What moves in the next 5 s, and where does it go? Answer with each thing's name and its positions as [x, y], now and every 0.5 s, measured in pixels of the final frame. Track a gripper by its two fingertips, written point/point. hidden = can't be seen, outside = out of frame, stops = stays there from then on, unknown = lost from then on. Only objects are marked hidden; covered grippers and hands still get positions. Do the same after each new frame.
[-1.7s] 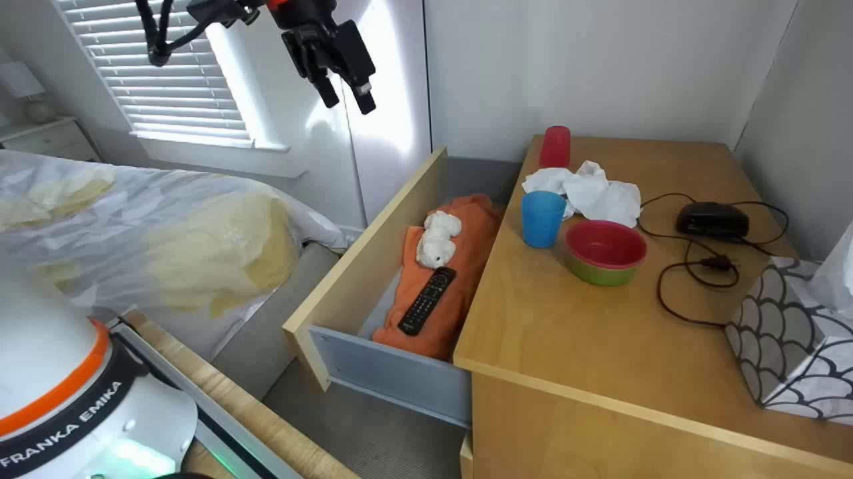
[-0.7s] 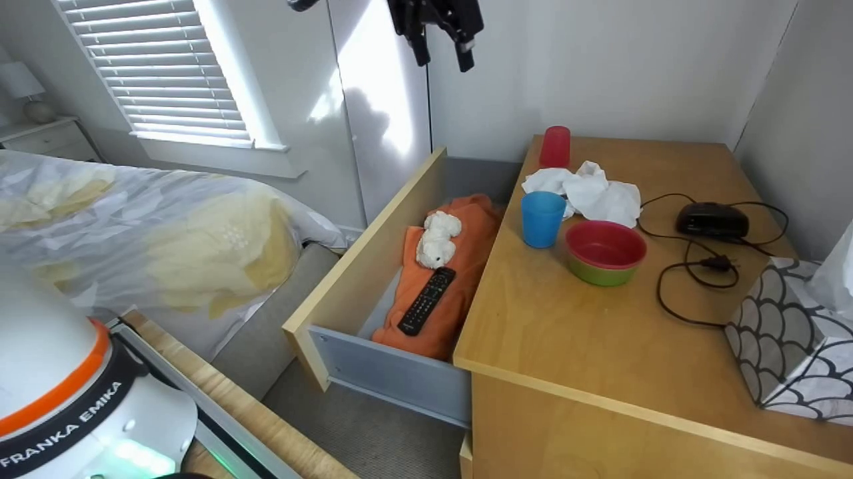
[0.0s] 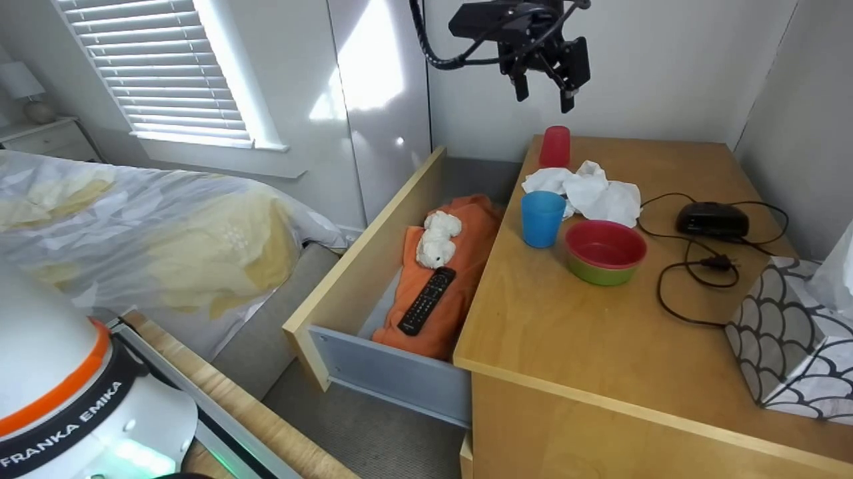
large white tissue: [586, 193] [586, 193] [586, 193] [586, 194] [587, 195] [589, 198] [585, 194] [578, 187] [577, 181] [594, 158] [604, 145]
gripper: [567, 110]/[525, 101] [583, 108]/[541, 98] [587, 148]/[546, 135] [592, 183]/[552, 168] [600, 193]/[560, 179] [598, 204]/[560, 191] [590, 202]/[560, 191] [571, 192]/[563, 189] [569, 187]/[569, 187] [583, 152]/[583, 152] [589, 130]/[588, 129]

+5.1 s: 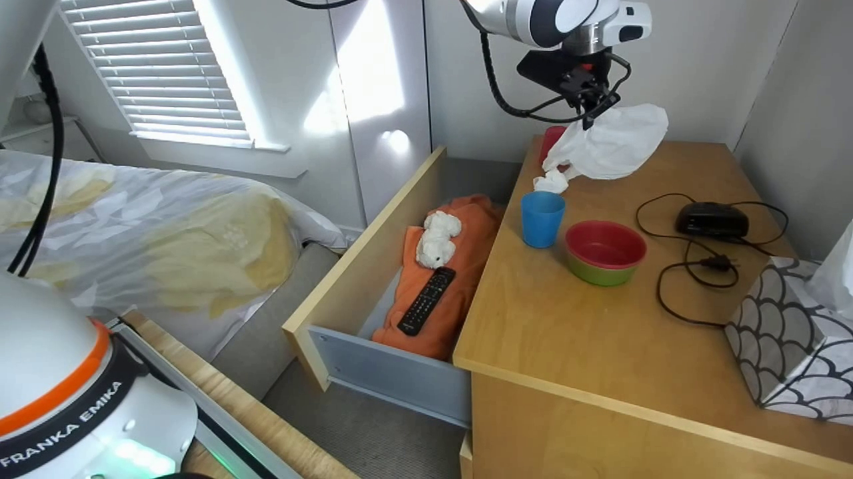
large white tissue: [606, 142] [572, 133] [542, 148] [548, 174] [551, 174] [553, 174] [553, 175] [552, 177] [550, 178] [554, 164] [548, 140]
gripper: [587, 128]/[587, 128] [552, 115]/[551, 114] [527, 131]/[527, 131] [535, 166]/[534, 165] [541, 179]/[540, 179] [559, 179]/[538, 172] [576, 173]/[538, 165] [579, 184]/[543, 176] [568, 189]/[553, 185] [562, 177]/[560, 176] [557, 151]/[556, 151]

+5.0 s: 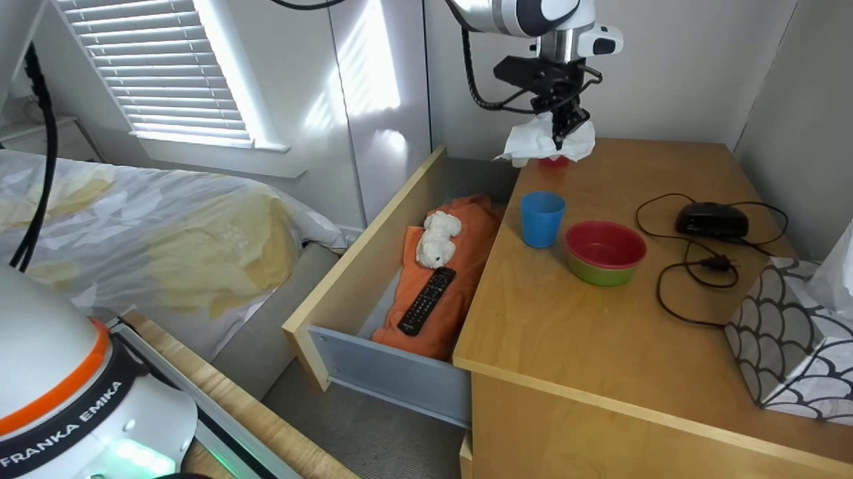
large white tissue: [548, 140] [525, 129] [523, 145] [533, 169] [536, 184] [537, 192] [541, 194] stops
small crumpled white tissue: hidden [498, 153] [503, 174] [512, 192] [516, 204] hidden hidden hidden hidden hidden hidden
gripper: [557, 151]/[556, 151] [525, 140]/[524, 140] [531, 167]/[531, 167] [542, 189]/[541, 188] [542, 208]/[542, 207] [545, 213]/[545, 212] [549, 225]/[548, 224] [553, 225]/[547, 220] [550, 217]/[546, 214] [553, 205]/[548, 201] [555, 193]/[549, 188]

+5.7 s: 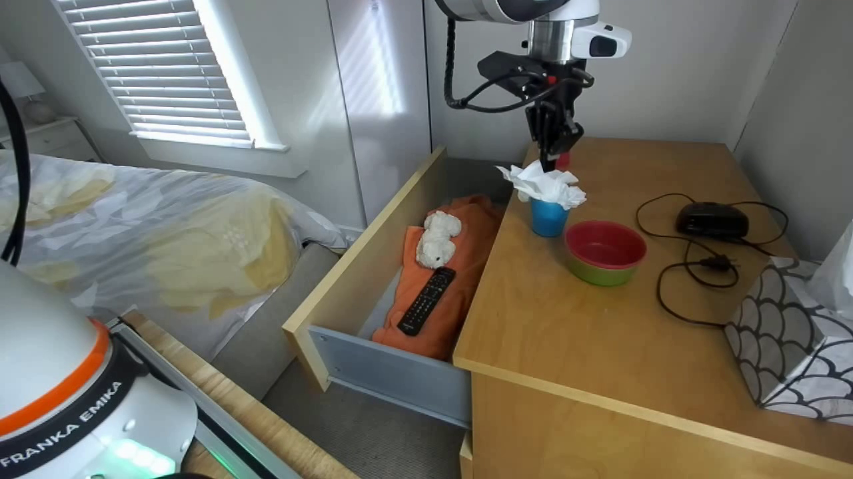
large white tissue: [544, 186] [544, 186] [546, 189] [551, 191] [552, 192] [552, 186] [552, 176] [544, 181] [531, 190] [558, 182] [563, 179]
blue plastic cup: [549, 210] [549, 210] [550, 210] [553, 210] [556, 208] [555, 205] [552, 200] [550, 200] [547, 201] [568, 198] [576, 197]
gripper: [549, 172]/[546, 170] [551, 175]/[551, 174] [551, 198]/[551, 198] [556, 211]/[556, 211] [559, 218]/[559, 218] [557, 202]/[557, 202] [558, 185]/[557, 185] [560, 172]/[559, 172] [559, 177]/[550, 171] [563, 180]/[542, 167] [566, 172]/[546, 162]

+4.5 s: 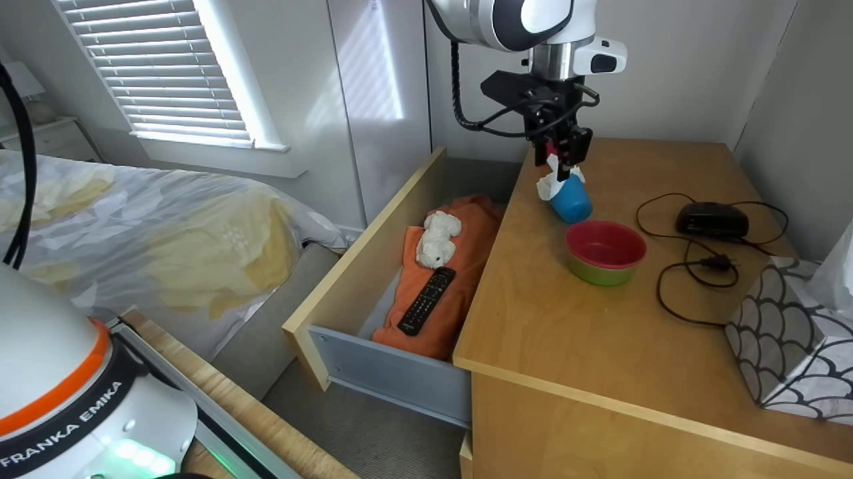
large white tissue: [560, 181] [563, 178] [560, 180] [557, 181] [554, 180] [552, 178] [559, 176] [564, 170] [565, 158] [566, 152] [573, 153]
blue plastic cup: [569, 198] [577, 197] [574, 198] [572, 198] [569, 200] [567, 201] [558, 199] [558, 194] [576, 185] [586, 181] [591, 184]
gripper: [563, 180]/[541, 167] [568, 171]/[548, 161] [586, 170]/[564, 162] [585, 186]/[564, 178] [588, 185]/[567, 177] [590, 188]/[579, 184] [582, 194]/[581, 194] [583, 187]/[582, 187] [594, 154]/[593, 153] [598, 144]/[598, 144] [608, 148]/[608, 148]

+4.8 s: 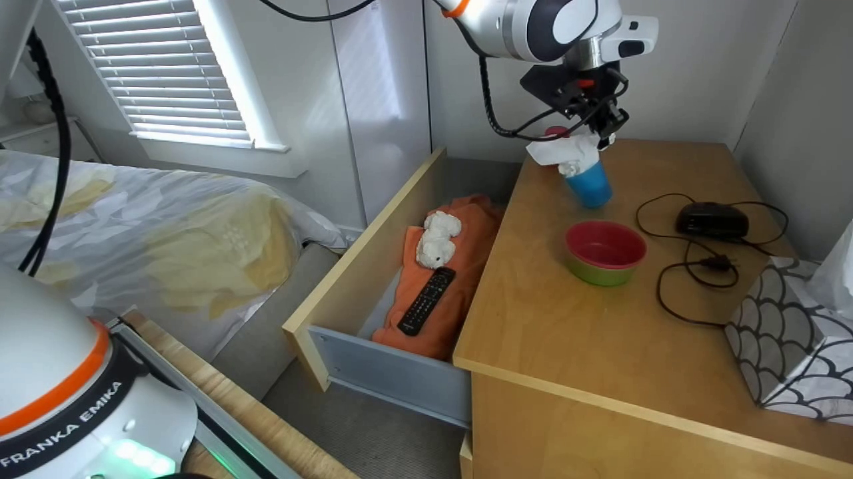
large white tissue: [568, 152] [581, 154] [581, 157] [580, 160] [578, 162] [577, 168] [586, 175] [590, 180] [583, 181] [576, 182] [570, 182]
blue plastic cup: [588, 182] [595, 186] [596, 187] [596, 188] [596, 189] [597, 191] [599, 194] [601, 196] [594, 201] [586, 206] [581, 209]
gripper: [603, 147]/[602, 147] [619, 152]/[618, 151] [630, 146]/[630, 145] [619, 156]/[618, 156] [606, 171]/[606, 170] [602, 184]/[601, 183] [610, 199]/[609, 198] [612, 201]/[611, 200] [605, 202]/[604, 201] [603, 206]/[603, 206] [594, 211]/[593, 211]

